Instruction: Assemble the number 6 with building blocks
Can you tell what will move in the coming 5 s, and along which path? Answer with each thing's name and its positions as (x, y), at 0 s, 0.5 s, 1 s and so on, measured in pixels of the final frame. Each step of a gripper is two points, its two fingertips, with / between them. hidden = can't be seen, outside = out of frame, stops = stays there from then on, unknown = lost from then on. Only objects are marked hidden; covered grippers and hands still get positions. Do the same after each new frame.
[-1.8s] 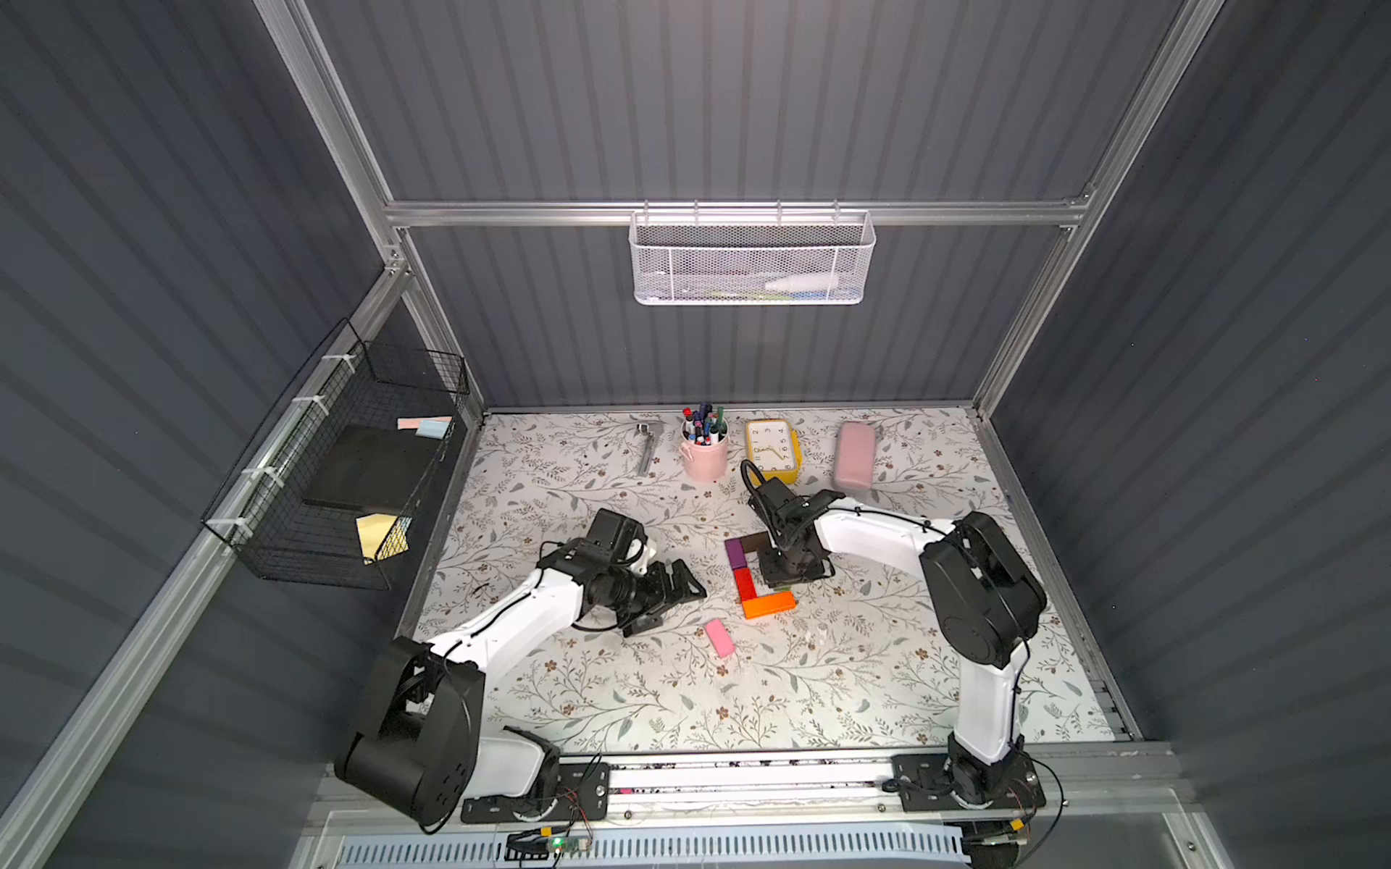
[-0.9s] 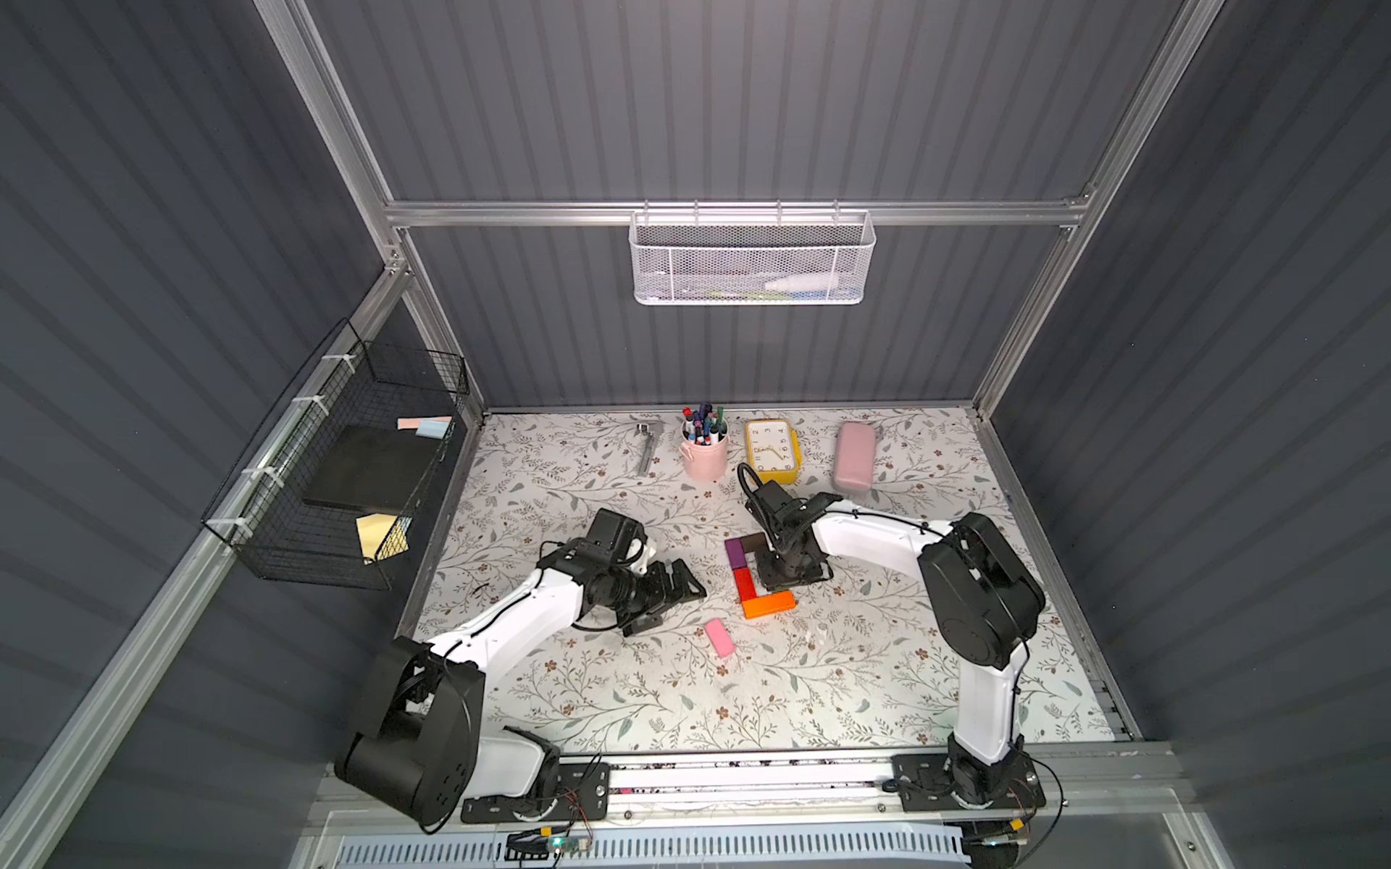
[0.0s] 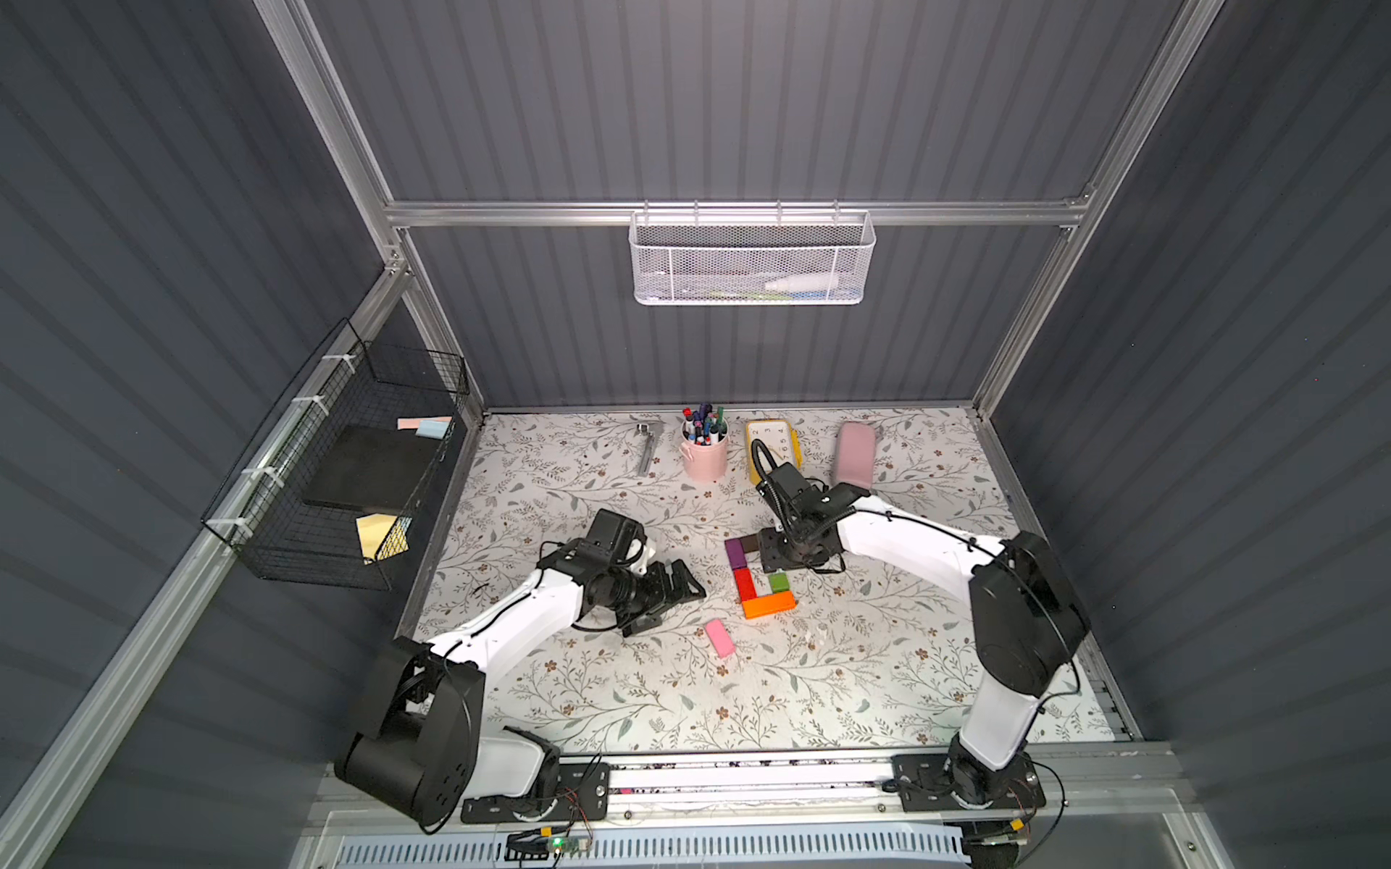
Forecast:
pink block: (719, 639) (719, 639) hidden hidden hidden hidden (723, 629) (739, 584) hidden (752, 554) (775, 554)
robot's left gripper: (664, 620)/(704, 594) (651, 608)/(690, 579) (617, 603)/(652, 565) stops
robot's right gripper: (762, 562)/(789, 558) (724, 605)/(751, 594) (710, 641)/(736, 627) (711, 654)/(735, 640) (710, 653)/(733, 639) (709, 643)/(724, 633) (707, 626)/(720, 618) (727, 571)/(742, 562) (730, 539)/(746, 535) (742, 547)/(756, 555) (776, 541)/(785, 555)

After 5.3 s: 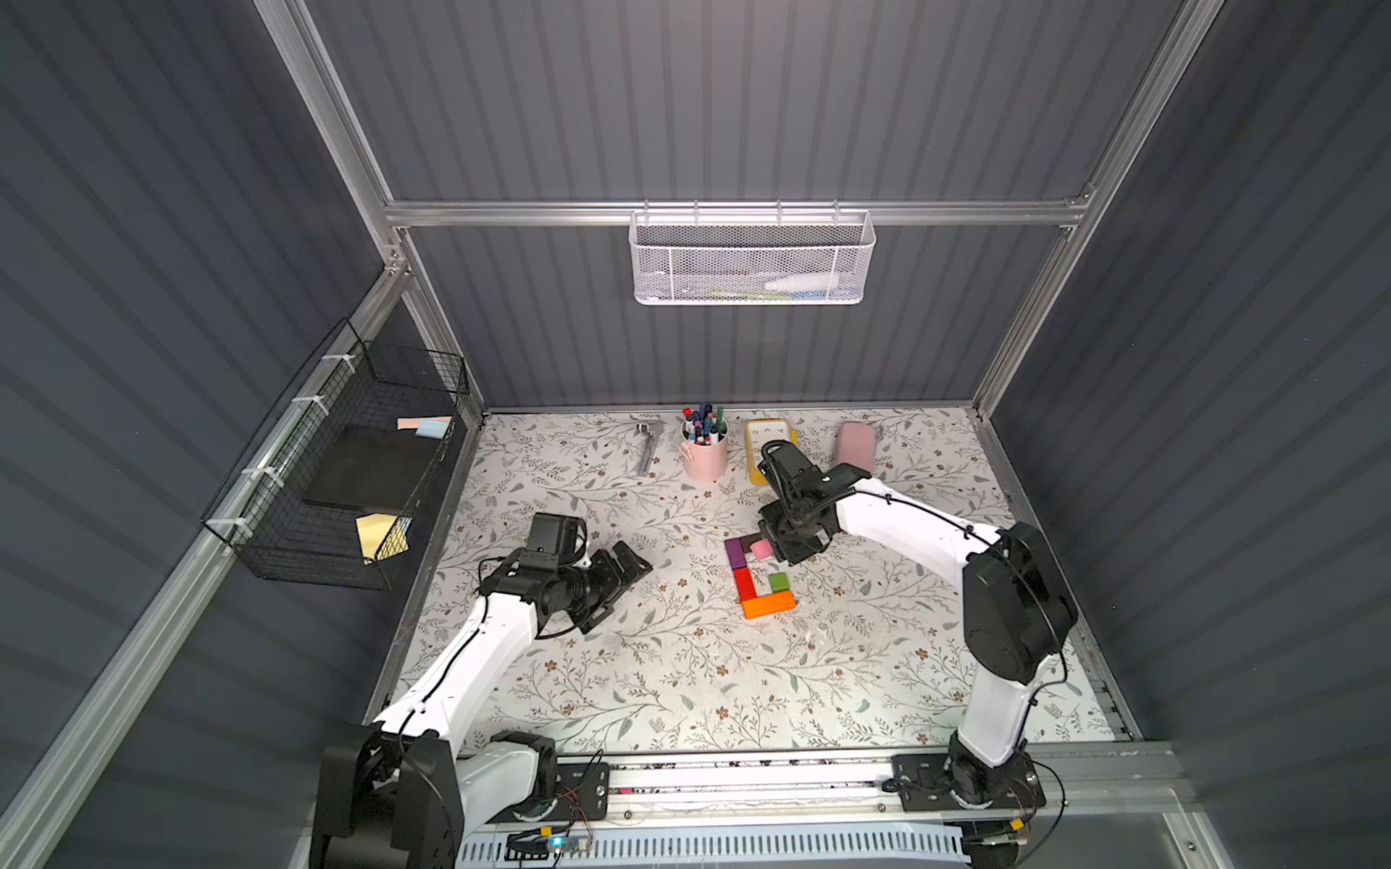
robot's left gripper: (615, 606)/(651, 568) (617, 602)/(653, 564) (618, 600)/(654, 564) (618, 598)/(655, 562) (618, 598)/(655, 562) (618, 598)/(655, 562) (619, 599)/(656, 563) (619, 599)/(656, 563) (619, 600)/(656, 564) (626, 579)/(661, 543) (663, 569)/(695, 533)

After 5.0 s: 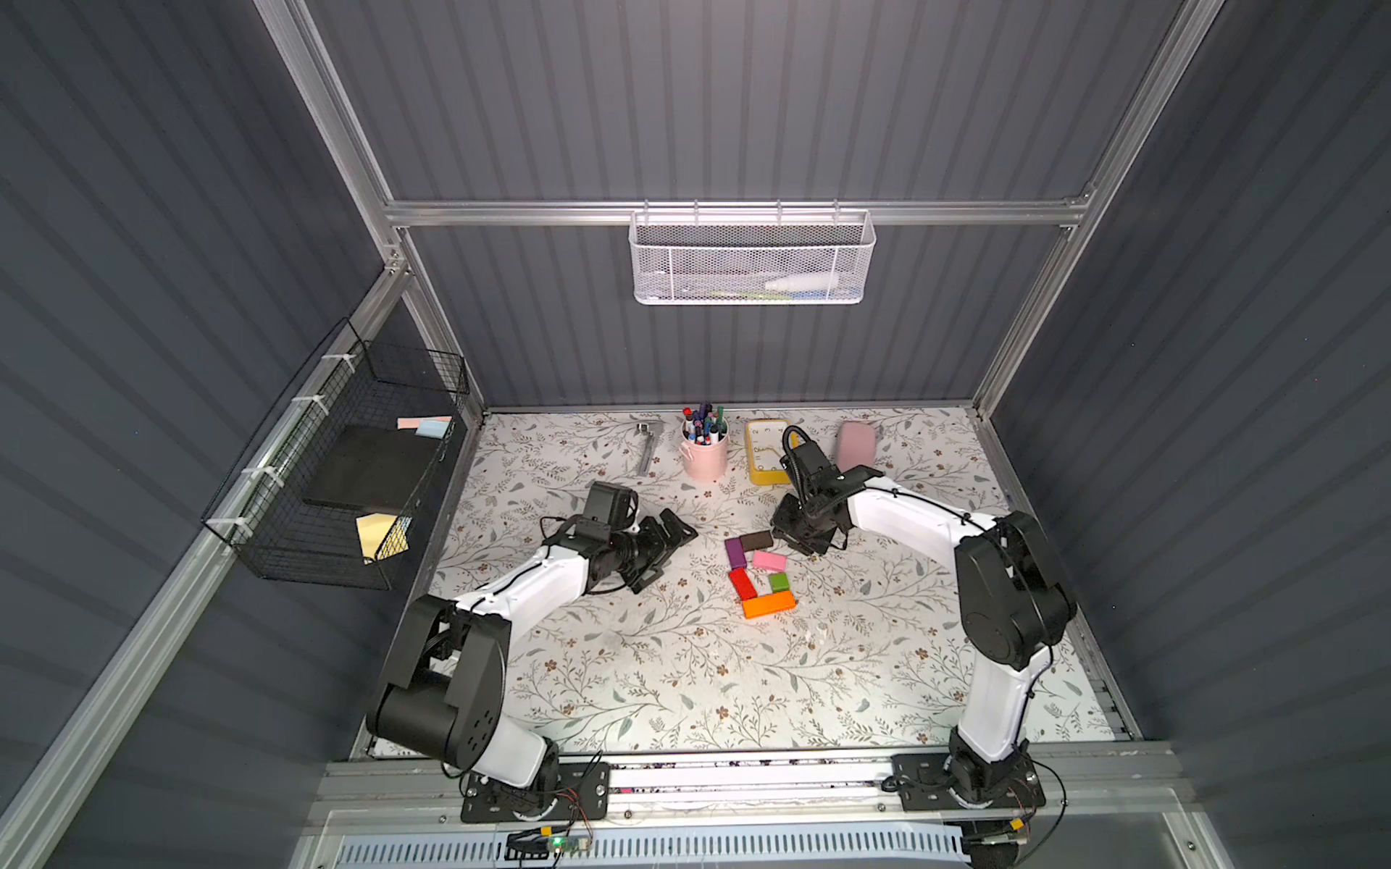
robot's left gripper: (663, 569)/(695, 533) (683, 573)/(710, 535) (698, 574)/(725, 537) stops
robot's right gripper: (775, 536)/(788, 545) (773, 545)/(791, 553) (772, 555)/(790, 563) (767, 543)/(785, 549) (759, 536)/(777, 541) (751, 536)/(768, 541) (746, 545)/(763, 550) stops

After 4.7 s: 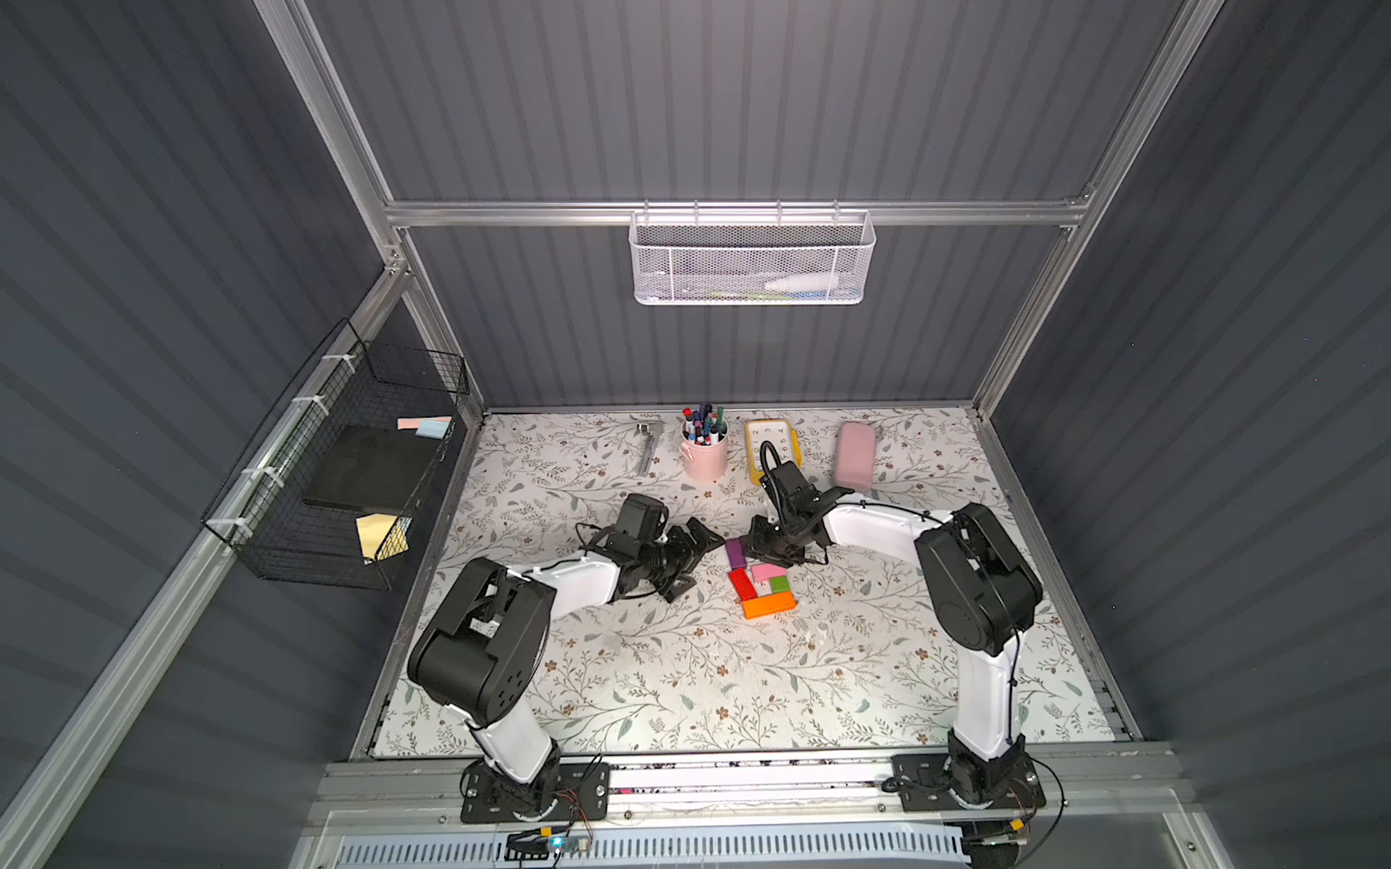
robot's left gripper: (698, 579)/(725, 542) (698, 580)/(725, 542) (700, 580)/(728, 542) (720, 578)/(749, 542) (724, 574)/(753, 539) stops
robot's right gripper: (742, 553)/(759, 558) (739, 545)/(756, 550) (767, 515)/(784, 523) (782, 548)/(800, 556) (775, 554)/(791, 563) (771, 553)/(787, 561) (766, 554)/(782, 563) (766, 554)/(781, 563) (767, 557)/(782, 565) (769, 558)/(784, 567) (776, 549)/(791, 557)

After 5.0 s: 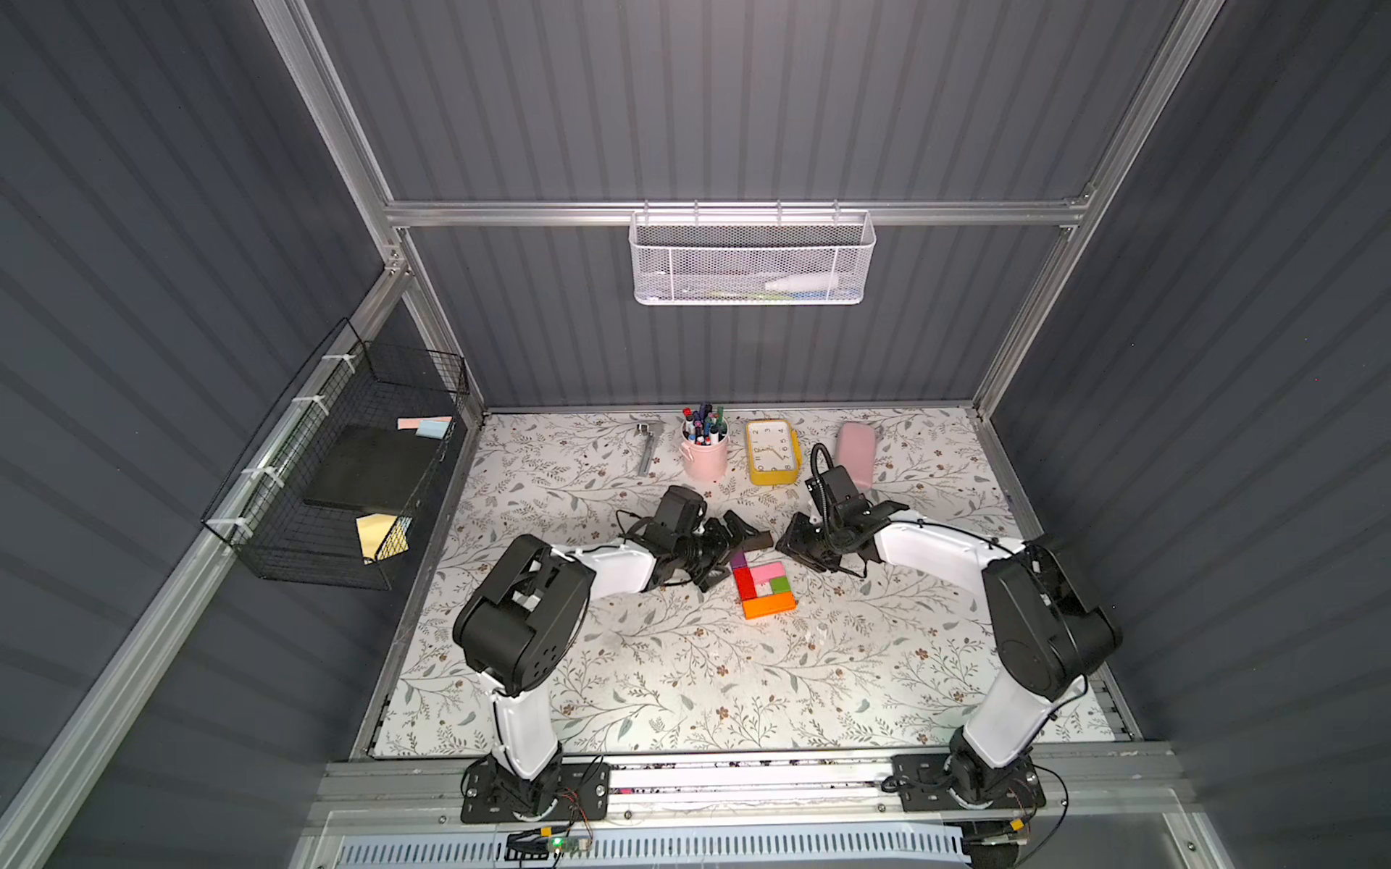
robot's left gripper: (732, 570)/(761, 535) (699, 550)/(739, 521) (593, 521)/(649, 498) (547, 530)/(606, 511) (529, 535)/(584, 516) (531, 525)/(584, 514) stops
robot's right gripper: (776, 547)/(792, 555) (793, 501)/(836, 520) (875, 466)/(931, 487) (923, 501)/(981, 527) (936, 517)/(991, 545) (931, 514)/(986, 538) (924, 507)/(978, 526) (909, 512)/(962, 523) stops

